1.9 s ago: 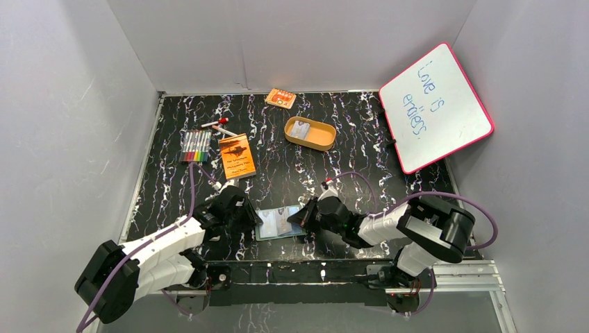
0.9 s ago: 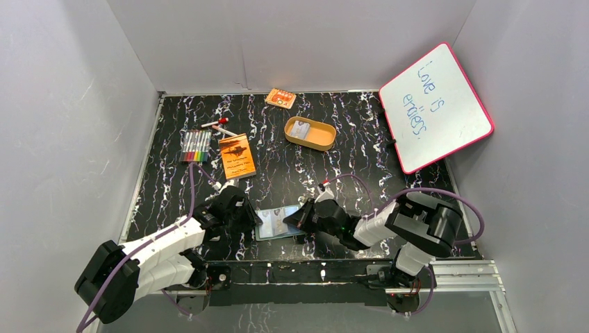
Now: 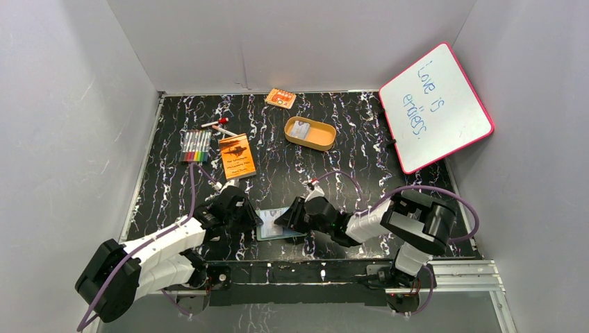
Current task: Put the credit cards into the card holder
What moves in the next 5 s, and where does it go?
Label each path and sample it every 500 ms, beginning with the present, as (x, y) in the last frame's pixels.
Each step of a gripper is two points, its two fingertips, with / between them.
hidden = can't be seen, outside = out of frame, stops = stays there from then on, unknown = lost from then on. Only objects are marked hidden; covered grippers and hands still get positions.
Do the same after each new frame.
robot's left gripper: (256, 224)/(261, 222) (256, 224)/(262, 221) (256, 224)/(264, 220) (254, 225)/(265, 219) (255, 224)/(266, 219) (247, 226)/(261, 219) (254, 212)/(268, 206) (258, 207)/(270, 202) (252, 210)/(265, 206) stops
robot's right gripper: (275, 221)/(281, 223) (272, 222)/(279, 223) (270, 223)/(277, 223) (267, 223)/(276, 223) (264, 224)/(275, 223) (266, 216)/(281, 214) (302, 196)/(315, 196) (325, 147)/(337, 149) (312, 127)/(322, 132) (300, 123)/(312, 129) (301, 126)/(313, 132)

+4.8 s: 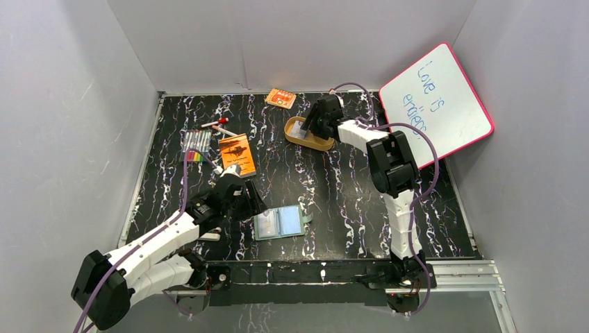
silver credit card: (300, 130) (300, 130) (300, 130) (301, 130) (301, 129) (303, 125) (307, 121) (314, 119) (314, 139) (311, 156) (310, 157)
robot's left gripper: (252, 212)/(265, 207) (251, 212)/(265, 207) (251, 212)/(265, 207) (251, 212)/(265, 207) (251, 212)/(265, 207) (251, 211)/(265, 207) (247, 210)/(261, 205) (237, 187)/(256, 178) (263, 159)/(280, 154) (292, 160)/(299, 160) (302, 165)/(303, 164)
robot's right gripper: (302, 128)/(314, 134) (302, 129)/(312, 133) (304, 129)/(312, 133) (307, 131)/(313, 133) (310, 130)/(310, 130) (310, 126)/(310, 126) (313, 115)/(313, 115) (322, 114)/(322, 114) (326, 143)/(326, 143) (321, 151)/(321, 151) (320, 151)/(320, 151)

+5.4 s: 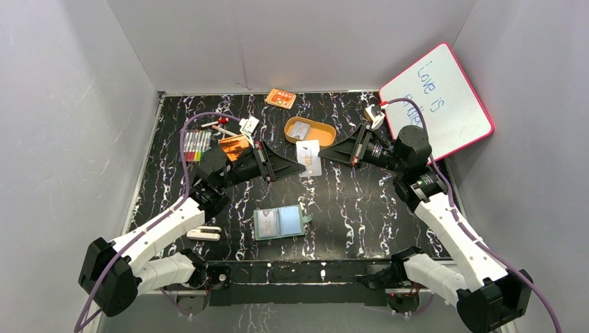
silver credit card: (308, 158) (308, 158) (308, 157) (313, 174) (318, 190) (306, 213) (306, 217) (306, 220) stops
robot's left gripper: (305, 167)/(305, 167) (305, 166)/(305, 166) (305, 165)/(305, 165) (306, 165)/(306, 164) (264, 203)/(278, 197) (250, 225)/(267, 218) (248, 225)/(264, 218) (248, 225)/(264, 219) (249, 225)/(264, 220) (254, 211)/(272, 205) (254, 220)/(271, 214)
robot's right gripper: (319, 152)/(319, 152) (318, 154)/(319, 155) (317, 156)/(318, 157) (317, 157)/(317, 157) (324, 187)/(324, 187) (311, 213)/(311, 213) (309, 213)/(309, 213) stops

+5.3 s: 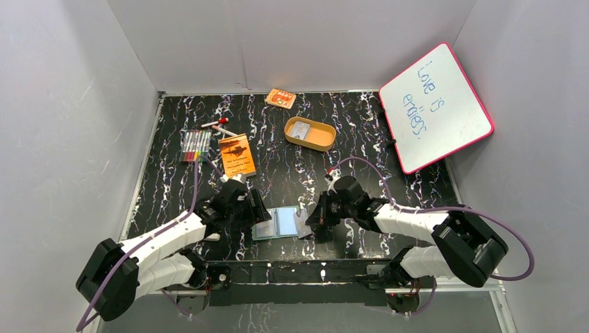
silver credit card: (303, 224) (295, 224) (291, 224) (292, 224) (291, 224) (290, 223) (290, 223) (290, 223) (291, 218) (297, 224) (298, 229)
robot's left gripper: (253, 222)/(270, 217) (254, 223)/(270, 217) (255, 223)/(272, 218) (255, 213)/(274, 209) (261, 214)/(278, 210) (276, 222)/(283, 221) (269, 222)/(280, 221) (274, 223)/(277, 223) stops
robot's right gripper: (306, 222)/(306, 222) (300, 224)/(300, 224) (295, 224)/(295, 224) (294, 223)/(294, 223) (294, 222)/(294, 222) (293, 222)/(293, 222) (293, 222)/(293, 222) (293, 222)/(293, 222) (295, 217)/(295, 217) (303, 225)/(303, 225) (302, 227)/(302, 227)

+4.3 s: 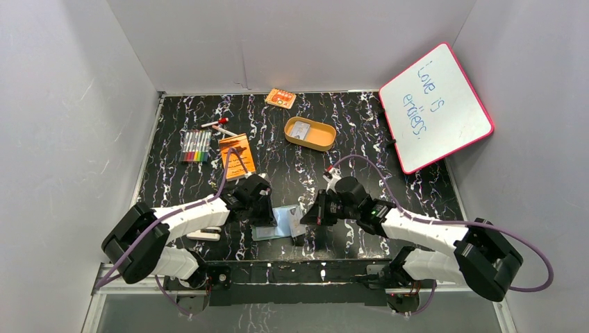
silver credit card: (296, 222) (299, 228) (296, 230) (289, 225) (280, 225) stops
robot's left gripper: (274, 224)/(276, 224) (274, 224)/(276, 224) (274, 224)/(275, 224) (262, 222)/(277, 219) (255, 218)/(275, 214) (253, 215)/(270, 211) (244, 223)/(255, 219) (242, 229)/(253, 224) (238, 230)/(249, 224) (236, 232)/(243, 228) (241, 231)/(245, 229)
robot's right gripper: (301, 221)/(301, 221) (303, 227)/(303, 227) (300, 228)/(300, 228) (294, 225)/(294, 225) (284, 223)/(284, 223) stops

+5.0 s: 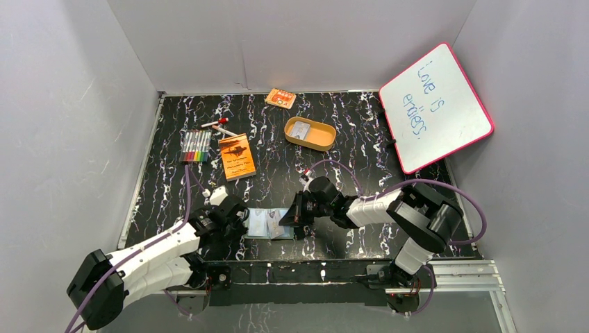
robot's right gripper: (280, 222)/(280, 222) (277, 221)/(277, 221) (279, 219)/(279, 219) (281, 216)/(281, 216) (281, 218)/(281, 218) (281, 215)/(281, 215) (280, 216)/(280, 216) (277, 217)/(277, 217) (276, 218)/(276, 218) (271, 219)/(271, 219) (268, 221)/(273, 223)

